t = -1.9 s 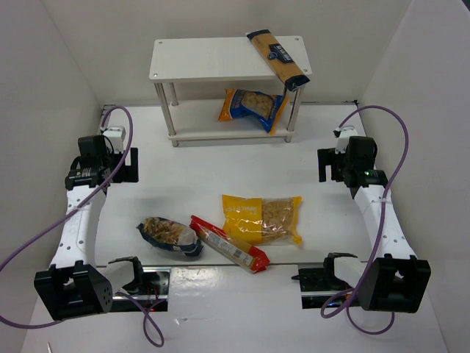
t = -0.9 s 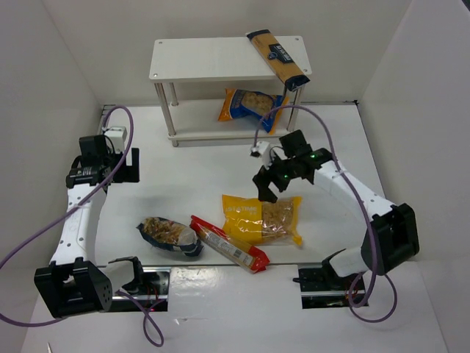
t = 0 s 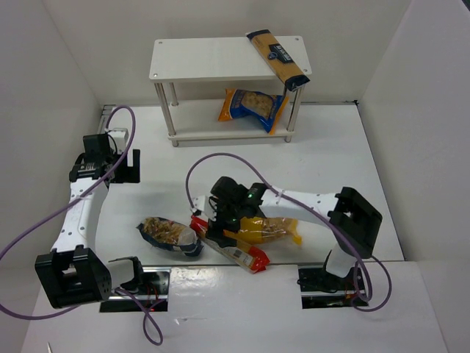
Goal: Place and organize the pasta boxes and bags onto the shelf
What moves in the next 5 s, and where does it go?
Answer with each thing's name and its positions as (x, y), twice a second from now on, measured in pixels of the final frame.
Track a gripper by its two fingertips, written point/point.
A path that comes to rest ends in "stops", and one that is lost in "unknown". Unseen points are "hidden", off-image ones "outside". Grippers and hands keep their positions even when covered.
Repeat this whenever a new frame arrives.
red spaghetti pack: (230, 244) (230, 245) (227, 234) hidden (234, 176) (244, 176) (236, 182) (230, 180) (237, 156) (238, 176) (235, 180)
yellow pasta bag: (261, 219) (261, 219) (261, 213) (263, 207) (263, 207) (263, 207) (263, 207) (263, 207) (263, 207) (267, 212) (269, 213)
dark bag of tricolor pasta: (170, 236) (169, 236) (158, 240) stops
robot's right gripper: (220, 246)/(222, 223) (210, 253)/(211, 232) (209, 235)/(210, 227) (214, 190)/(216, 181) (219, 174)/(221, 165) (226, 168)/(226, 161) (221, 180)/(222, 173) (217, 177)/(218, 170) (215, 144)/(221, 137) (220, 178)/(222, 171) (219, 190)/(229, 168)

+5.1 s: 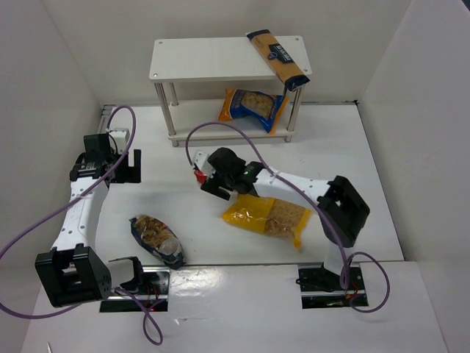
red spaghetti pack: (234, 179) (234, 176) (234, 176) (234, 174) (236, 165) (252, 181) (264, 179) (264, 179) (264, 179) (264, 179) (258, 181)
robot's left gripper: (113, 175)/(139, 176) (114, 175)/(140, 176) (114, 175)/(140, 176) (114, 175)/(140, 176) (116, 175)/(142, 176) (166, 174)/(181, 189) (177, 171)/(189, 190) (159, 168)/(179, 181) (153, 171)/(175, 183) stops
robot's right gripper: (222, 188)/(233, 166) (243, 190)/(253, 168) (250, 181)/(258, 161) (254, 180)/(261, 161) (252, 176)/(254, 169) (247, 159)/(247, 159) (249, 185)/(257, 161) (273, 179)/(284, 159) (270, 185)/(279, 165) (267, 190)/(275, 171) (264, 178)/(265, 176)

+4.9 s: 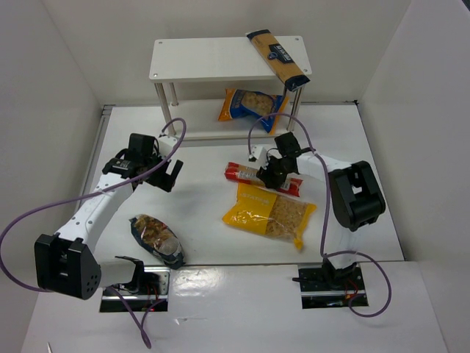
red spaghetti pack: (264, 179) (238, 187) (232, 174) (226, 159) (227, 148) (217, 110) (212, 75) (209, 56) (225, 54) (229, 54) (222, 51)
robot's left gripper: (152, 172)/(174, 184) (151, 172)/(173, 183) (149, 171)/(172, 182) (146, 170)/(169, 181) (127, 171)/(152, 177) (110, 173)/(137, 176) stops
robot's right gripper: (266, 186)/(270, 176) (244, 190)/(245, 184) (236, 180)/(238, 174) (227, 163)/(229, 157) (229, 151)/(233, 146) (222, 116)/(226, 109) (220, 82)/(225, 75) (214, 63)/(221, 58) (228, 61)/(235, 57) (231, 63)/(237, 59) (226, 57)/(232, 53)

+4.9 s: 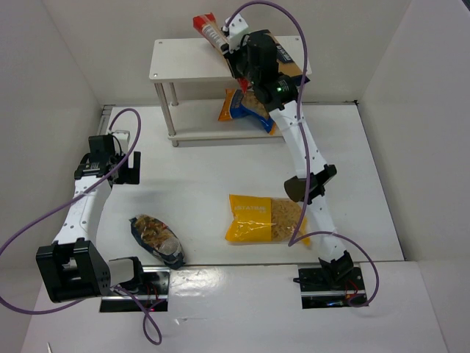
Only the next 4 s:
robot's right gripper: (226, 58)/(232, 54) (225, 52)/(231, 48) (219, 49)/(236, 38) (209, 58)/(234, 41) (221, 60)/(248, 41) (263, 142)/(286, 127) (300, 176)/(325, 169) (317, 174)/(344, 170) (319, 175)/(345, 172)

